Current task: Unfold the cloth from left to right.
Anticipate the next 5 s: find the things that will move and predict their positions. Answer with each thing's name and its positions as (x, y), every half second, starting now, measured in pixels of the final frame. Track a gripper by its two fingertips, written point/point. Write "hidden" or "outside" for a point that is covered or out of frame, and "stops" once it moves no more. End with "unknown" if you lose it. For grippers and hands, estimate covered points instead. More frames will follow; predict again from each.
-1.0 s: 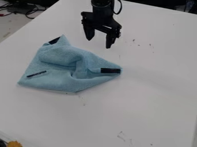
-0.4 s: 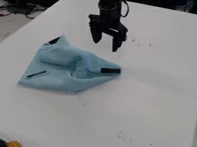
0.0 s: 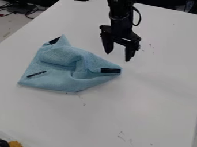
light blue cloth: (65, 68) (65, 68) (65, 68) (65, 67) (64, 67) (65, 68) (70, 69) (78, 72) (82, 73) stops
black robot gripper: (108, 53)/(127, 61) (110, 63)/(129, 70) (103, 69)/(121, 75) (106, 67)/(118, 71) (108, 65)/(115, 68) (112, 65)/(115, 66) (124, 73)/(128, 74) (135, 79)/(139, 80) (136, 79)/(150, 83) (133, 67)/(154, 74) (128, 50)/(147, 60)

